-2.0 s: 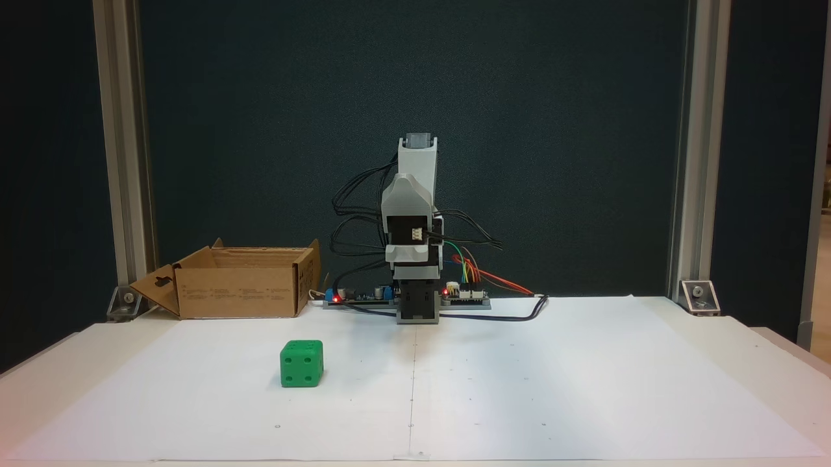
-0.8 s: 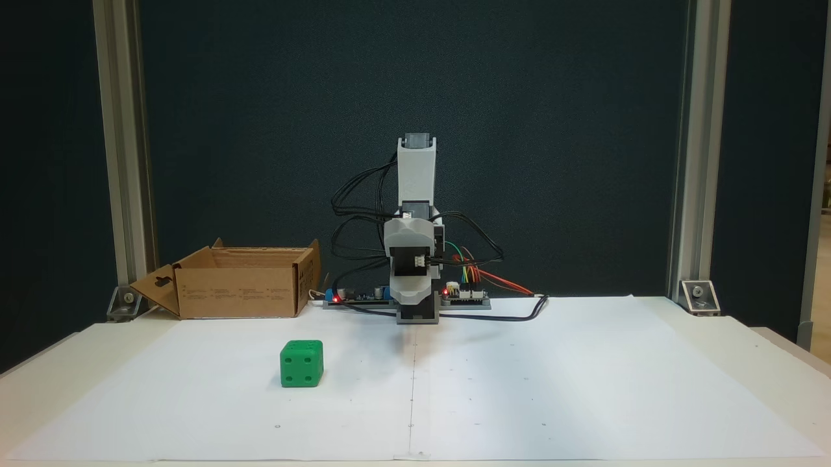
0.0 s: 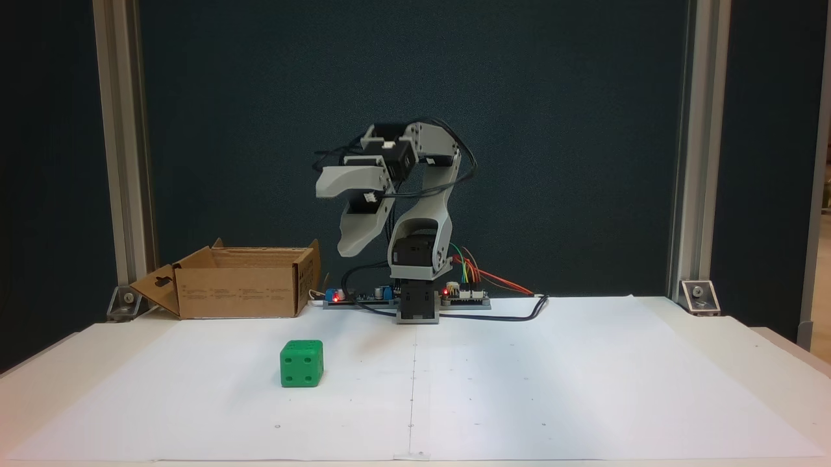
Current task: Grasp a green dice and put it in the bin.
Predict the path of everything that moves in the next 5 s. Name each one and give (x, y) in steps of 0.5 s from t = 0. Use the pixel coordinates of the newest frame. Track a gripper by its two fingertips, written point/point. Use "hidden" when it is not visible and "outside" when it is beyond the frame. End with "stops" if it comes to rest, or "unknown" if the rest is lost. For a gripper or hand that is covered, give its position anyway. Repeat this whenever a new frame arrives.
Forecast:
gripper: (322, 190)/(343, 234) (322, 247)/(355, 254) (271, 251)/(310, 258) (273, 275)/(299, 274) (302, 289)/(318, 283) (316, 293)/(328, 286) (308, 294)/(321, 289) (302, 323)/(316, 317) (290, 347)/(307, 338) (287, 366)/(305, 351) (285, 383)/(303, 365)

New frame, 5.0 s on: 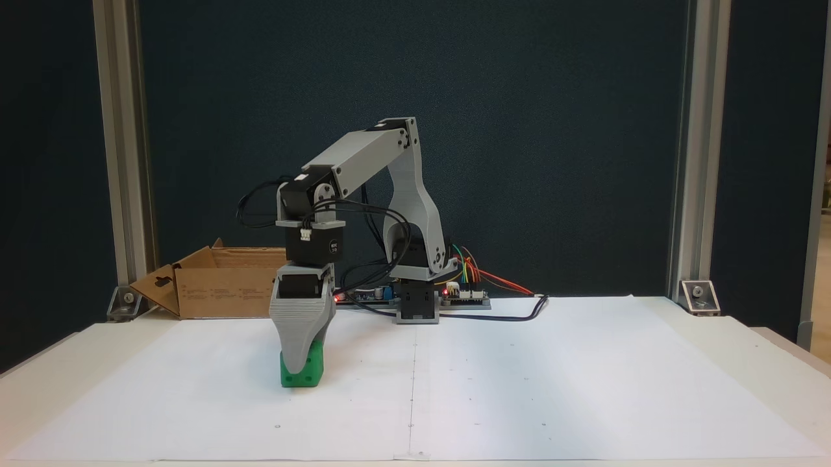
green dice: (301, 363) (301, 363) (301, 363) (302, 363) (307, 361) (324, 284) (291, 245) (243, 221) (238, 243) hidden hidden
gripper: (285, 383)/(303, 365) (281, 393)/(300, 375) (275, 398)/(295, 380) (280, 403)/(296, 386) (296, 397)/(304, 386) (311, 304)/(322, 303) (219, 197)/(242, 211) (203, 200)/(222, 212) (210, 257)/(230, 264) (154, 188)/(190, 215) (216, 48)/(245, 115)

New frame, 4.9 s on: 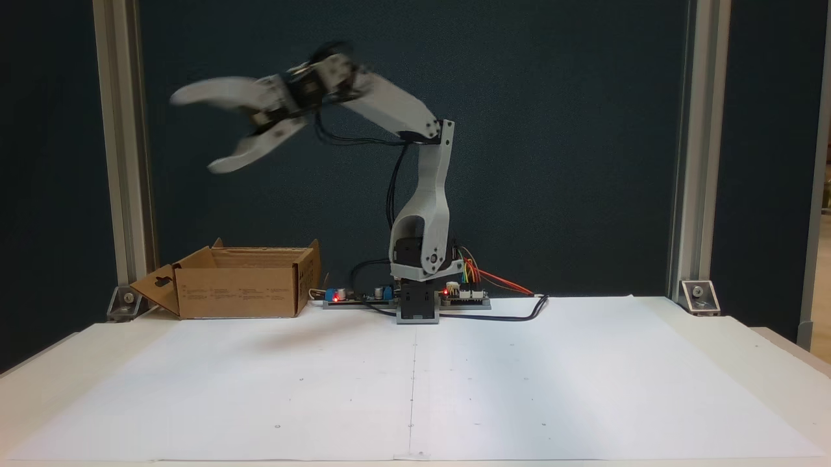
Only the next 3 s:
gripper: (164, 71)/(199, 132) (411, 132)/(416, 187) (389, 220)/(397, 269) (392, 206)/(397, 261) (409, 157)/(413, 210) (411, 169)/(415, 221) (412, 169)/(416, 221)

